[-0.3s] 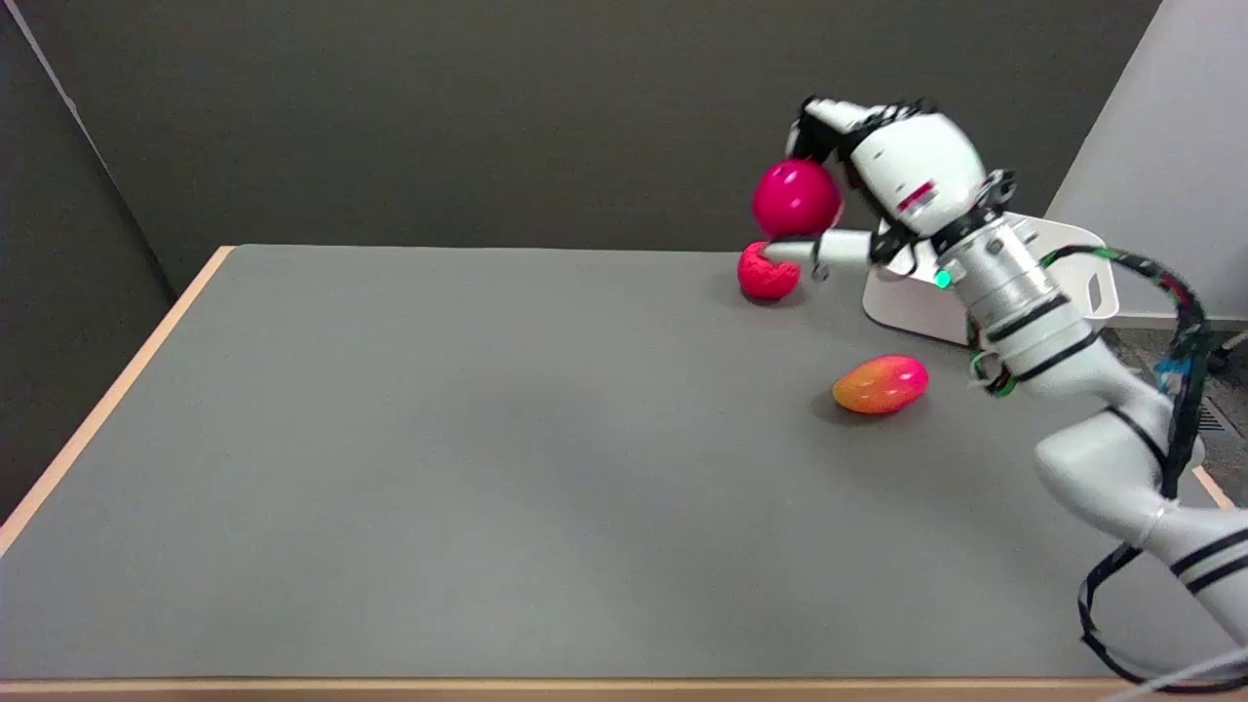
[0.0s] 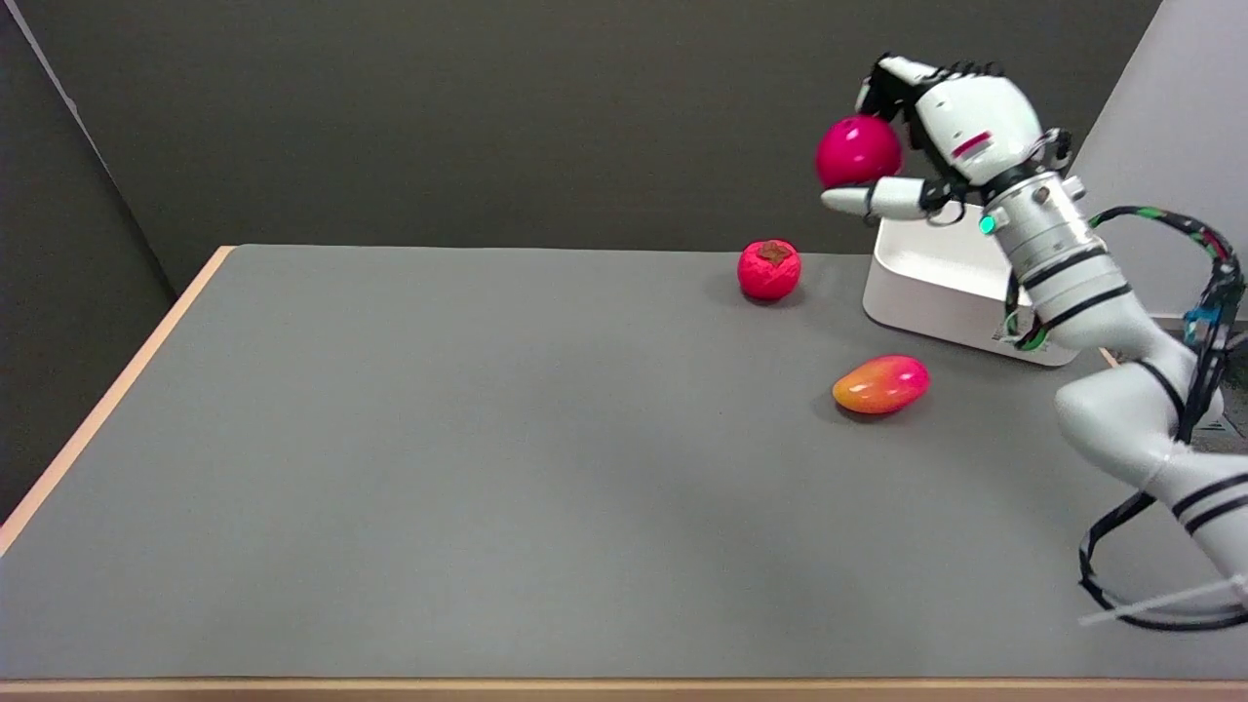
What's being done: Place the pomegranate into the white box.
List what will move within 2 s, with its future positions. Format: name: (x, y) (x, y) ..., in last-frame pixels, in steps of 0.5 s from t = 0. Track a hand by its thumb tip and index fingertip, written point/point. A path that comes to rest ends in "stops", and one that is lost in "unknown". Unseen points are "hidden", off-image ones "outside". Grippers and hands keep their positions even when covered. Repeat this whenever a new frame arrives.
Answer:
red pomegranate: (858, 156) (951, 156) (1022, 206) (1045, 240) (1016, 277)
white five-fingered robot hand: (827, 199)/(866, 115) (915, 183)/(962, 118) (987, 223)/(1035, 174) (1011, 253)/(1060, 211) (1019, 239)/(1060, 176)

